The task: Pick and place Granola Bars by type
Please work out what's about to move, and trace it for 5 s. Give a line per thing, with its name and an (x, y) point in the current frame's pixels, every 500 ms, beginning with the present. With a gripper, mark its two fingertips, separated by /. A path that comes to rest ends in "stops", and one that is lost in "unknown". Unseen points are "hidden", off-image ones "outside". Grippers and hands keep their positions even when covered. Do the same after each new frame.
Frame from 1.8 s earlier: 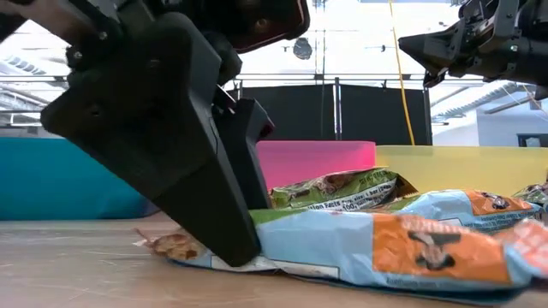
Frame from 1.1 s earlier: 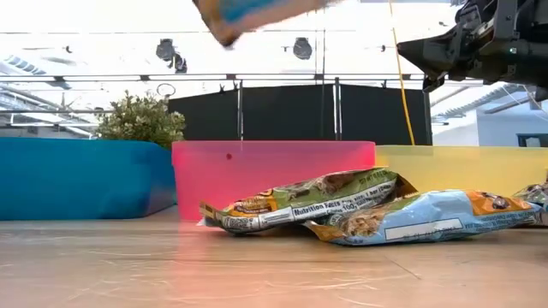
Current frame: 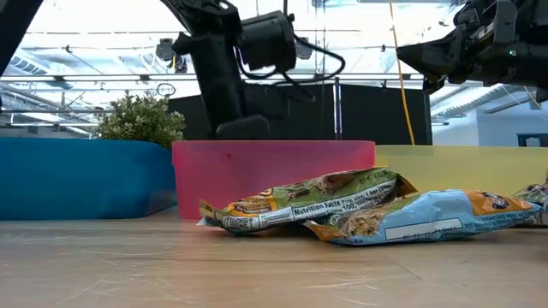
pink plastic bin: (273, 180) (273, 180) (273, 180) (273, 180) (273, 180) (273, 180) (274, 180) (273, 156) (265, 173) (265, 180) (266, 181)
robot's left gripper: (249, 189)/(250, 191) (249, 165)/(252, 167) (278, 73)/(279, 58) (260, 28)/(254, 6) (285, 112)/(278, 88) (300, 173)/(296, 172) (311, 202)/(308, 213) (307, 217)/(296, 233) (319, 203)/(313, 213) (307, 170)/(304, 180) (290, 208)/(290, 237)
robot's right gripper: (401, 52)/(401, 52) (401, 51)/(401, 51) (401, 50)/(401, 50) (401, 46)/(401, 46) (396, 63)/(396, 63) stops

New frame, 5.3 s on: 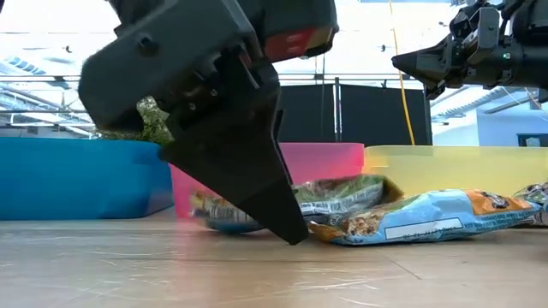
blue, orange and green granola bar: (297, 202) (300, 168) (285, 160) (270, 153) (265, 147) (269, 146) hidden hidden hidden hidden hidden
blue, orange and green granola bar: (426, 217) (497, 240) stops
robot's left gripper: (294, 221)/(292, 247) (288, 187)/(287, 188) (280, 10)/(279, 7) (262, 142)/(261, 142) (263, 159)/(262, 159) (265, 157)/(265, 157) (267, 155)/(266, 153) (240, 55)/(225, 44) outside (100, 59)/(99, 59) (100, 68)/(96, 66)
robot's right gripper: (396, 61)/(396, 61) (396, 62)/(396, 62) (396, 62)/(396, 62) (396, 63)/(396, 63) (396, 62)/(396, 62) (396, 61)/(396, 61) (396, 61)/(396, 61) (396, 62)/(396, 62) (396, 61)/(396, 61) (383, 30)/(383, 30) (364, 35)/(364, 35)

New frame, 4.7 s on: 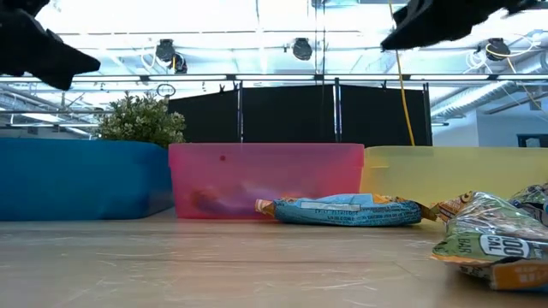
blue, orange and green granola bar: (497, 240) (497, 240) (497, 240) (497, 240) (479, 245) (428, 130) (330, 65) (253, 133) hidden hidden hidden
robot's left gripper: (98, 64)/(97, 63) (102, 60)/(98, 57) (103, 70)/(100, 68) (99, 71)/(95, 68) (99, 71)/(95, 68) (99, 70)/(95, 68) (97, 68)/(93, 65) (90, 67)/(85, 64) stops
robot's right gripper: (384, 36)/(384, 36) (320, 13)/(320, 13) (428, 117)/(384, 123) outside/(434, 181) outside/(438, 279) (449, 155)/(395, 160) outside/(228, 3) (234, 149)/(237, 152) (243, 174)/(248, 176) (278, 134)/(282, 140) (309, 66)/(309, 78)

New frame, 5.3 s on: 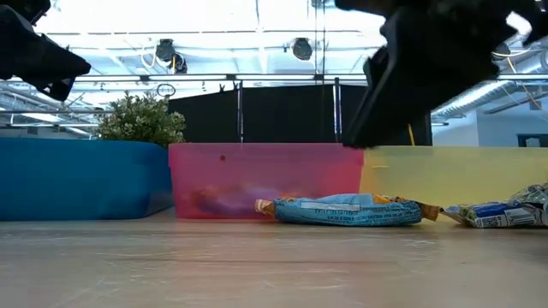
light blue and orange granola bar: (347, 210) (347, 210) (347, 210) (348, 214) (351, 209) (336, 163) (274, 38) hidden hidden hidden hidden
yellow plastic bin: (457, 181) (457, 181) (457, 181) (450, 144) (458, 178) stops
robot's left gripper: (88, 66)/(83, 62) (80, 64)/(74, 60) (80, 64)/(74, 60) (80, 64)/(74, 60) (80, 65)/(74, 61) (80, 65)/(74, 61) (80, 65)/(74, 62) (80, 66)/(74, 62) stops
robot's right gripper: (348, 145)/(344, 146) (359, 183)/(356, 179) (373, 223)/(368, 212) (394, 247)/(376, 236) (383, 240)/(371, 233) (387, 176)/(375, 182) (288, 43)/(289, 49) (283, 180)/(284, 180) (283, 168)/(288, 169) (344, 102)/(342, 109) (385, 79)/(385, 80)

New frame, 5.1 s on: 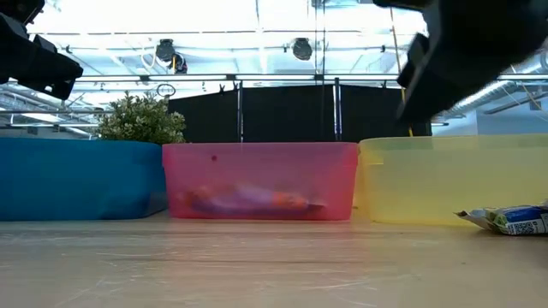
robot's left gripper: (80, 70)/(73, 67) (79, 74)/(73, 71) (79, 74)/(73, 71) (79, 75)/(73, 72) (79, 75)/(73, 73) (79, 75)/(73, 72) (79, 75)/(72, 72) (79, 75)/(72, 72) (79, 75)/(72, 72) (79, 75)/(72, 73) (78, 85)/(71, 82)
robot's right gripper: (398, 116)/(397, 117) (430, 194)/(430, 194) (451, 200)/(451, 200) (434, 74)/(434, 74) outside outside outside outside outside (404, 13)/(402, 15) (432, 168)/(431, 167)

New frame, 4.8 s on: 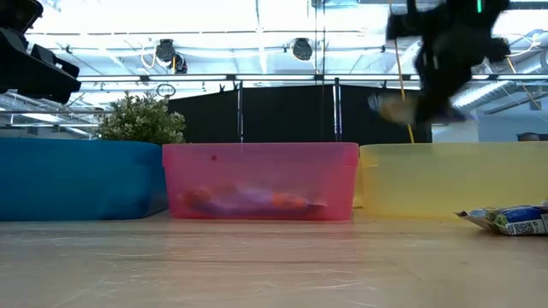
dark blue snack bar: hidden hidden hidden hidden hidden hidden hidden hidden (449, 15) (423, 148) hidden
robot's right gripper: (420, 115)/(419, 115) (448, 197)/(447, 195) (443, 179)/(436, 174) (429, 45)/(418, 52) outside outside outside outside outside (430, 150)/(429, 150) (452, 191)/(449, 190)

